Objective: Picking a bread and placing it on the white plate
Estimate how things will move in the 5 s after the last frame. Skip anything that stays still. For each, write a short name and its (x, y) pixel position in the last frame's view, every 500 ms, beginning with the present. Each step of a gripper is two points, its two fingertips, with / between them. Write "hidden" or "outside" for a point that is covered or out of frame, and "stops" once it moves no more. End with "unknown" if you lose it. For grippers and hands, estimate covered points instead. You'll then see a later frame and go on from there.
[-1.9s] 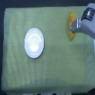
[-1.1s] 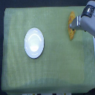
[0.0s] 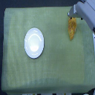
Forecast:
golden bread loaf: (72, 26) (72, 26) (72, 26) (72, 26) (72, 25) (72, 25) (72, 25) (71, 25) (66, 28) (58, 32) (40, 39)
gray robot gripper: (71, 18)/(82, 19) (70, 17)/(80, 18) (68, 20)/(78, 21) (67, 22)/(77, 23) (68, 22)/(77, 23) (69, 22)/(76, 22) (70, 21)/(75, 21) (70, 21)/(74, 21) (64, 24)/(69, 23) (56, 27)/(61, 27) (38, 35)/(42, 35)

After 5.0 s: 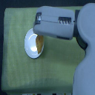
golden bread loaf: (40, 39) (37, 40) (36, 41) (36, 41) (36, 41) (36, 40) (37, 39) stops
gray robot gripper: (38, 35)/(42, 35) (35, 36)/(40, 37) (34, 37)/(39, 37) (33, 37)/(39, 38) (32, 36)/(41, 37) (32, 33)/(42, 34) (32, 30)/(44, 31) (34, 27)/(46, 28) (45, 24)/(58, 26) (58, 24)/(71, 26) (70, 27)/(83, 29)

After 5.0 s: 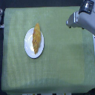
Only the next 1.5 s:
gray robot gripper: (70, 27)/(83, 29) (78, 23)/(92, 24) (79, 20)/(93, 21) (79, 19)/(93, 20)

